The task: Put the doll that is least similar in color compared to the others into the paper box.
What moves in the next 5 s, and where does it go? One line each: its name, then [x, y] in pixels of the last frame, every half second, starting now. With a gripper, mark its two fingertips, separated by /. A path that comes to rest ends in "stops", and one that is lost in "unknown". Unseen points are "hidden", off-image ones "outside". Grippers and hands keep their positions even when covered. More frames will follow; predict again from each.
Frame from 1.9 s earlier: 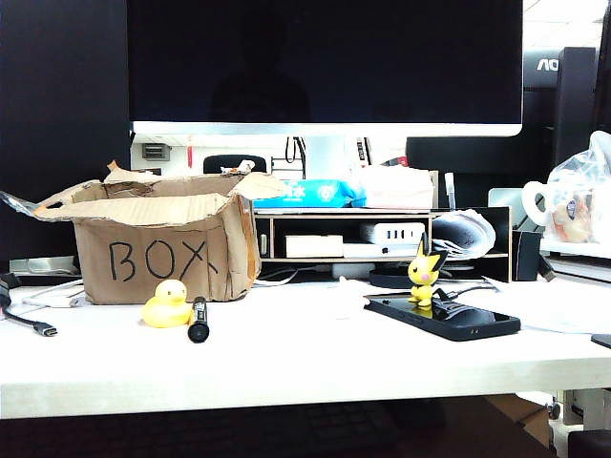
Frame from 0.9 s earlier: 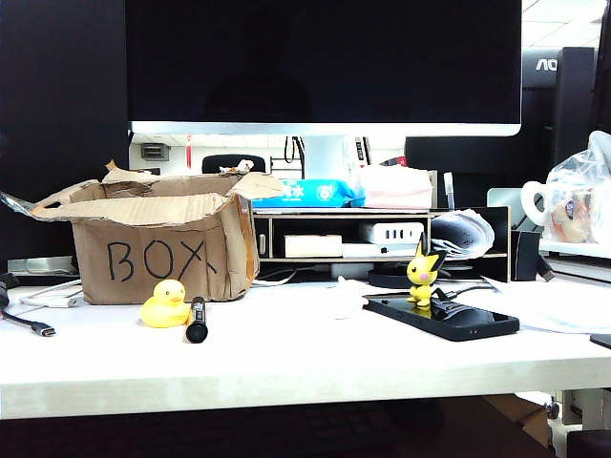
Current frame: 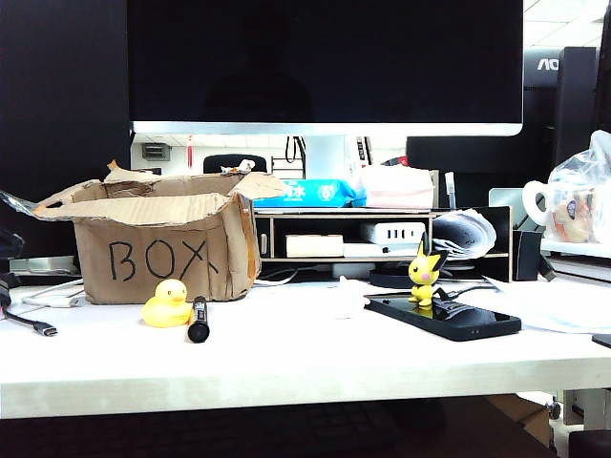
small white and pink animal doll: [346, 299] [346, 299] [346, 299] [346, 299] [346, 299] [346, 299] [346, 299] [346, 299] [345, 300] [343, 299] [341, 215]
robot's left gripper: [19, 239]/[19, 239] [19, 238]/[19, 238] [19, 214]/[19, 214] stops
robot's right gripper: outside outside [396, 115]/[398, 117] [332, 225]/[334, 226] [297, 258]/[367, 274] [301, 265]/[358, 275] [314, 275]/[371, 281] [321, 295]/[371, 298] [327, 308]/[366, 310] [331, 306]/[354, 307] [326, 232]/[348, 236]

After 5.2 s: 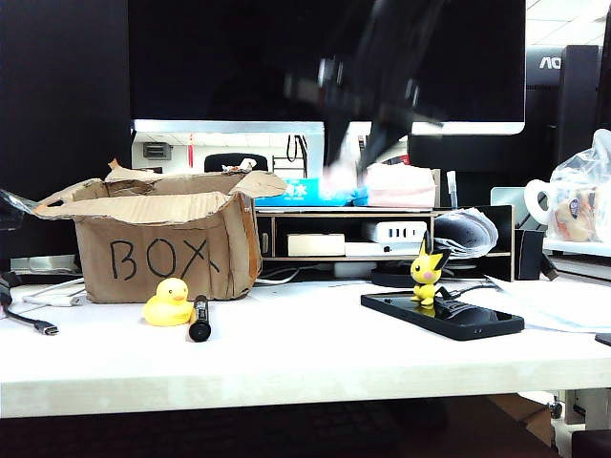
small white and pink animal doll: [341, 172] [262, 93] [158, 65] [174, 113] [186, 151] [192, 156] hidden hidden hidden hidden hidden
robot's left gripper: [19, 210]/[19, 210] [19, 210]/[19, 210] [18, 210]/[18, 210] outside outside stops
robot's right gripper: [327, 184]/[349, 190] [243, 60]/[261, 75] [153, 59]/[169, 74] [167, 99]/[184, 109] [175, 139]/[193, 146] [182, 146]/[200, 151] [174, 144]/[208, 154] [184, 146]/[194, 149] [208, 126]/[210, 126] [251, 141]/[253, 141] [358, 111]/[361, 112]

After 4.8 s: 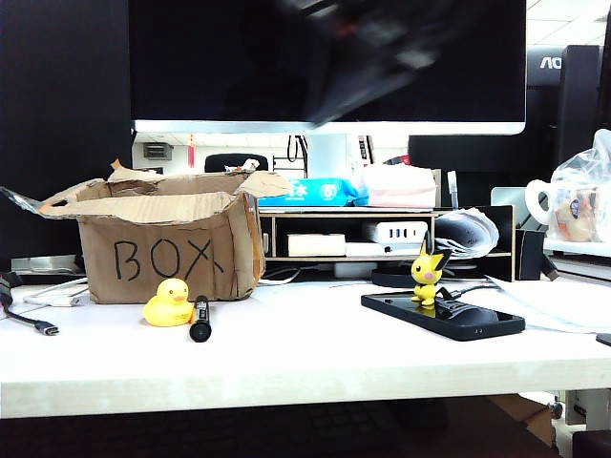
robot's right gripper: [305, 126]/[307, 127] [426, 73]/[428, 73] outside outside outside outside outside outside outside outside outside

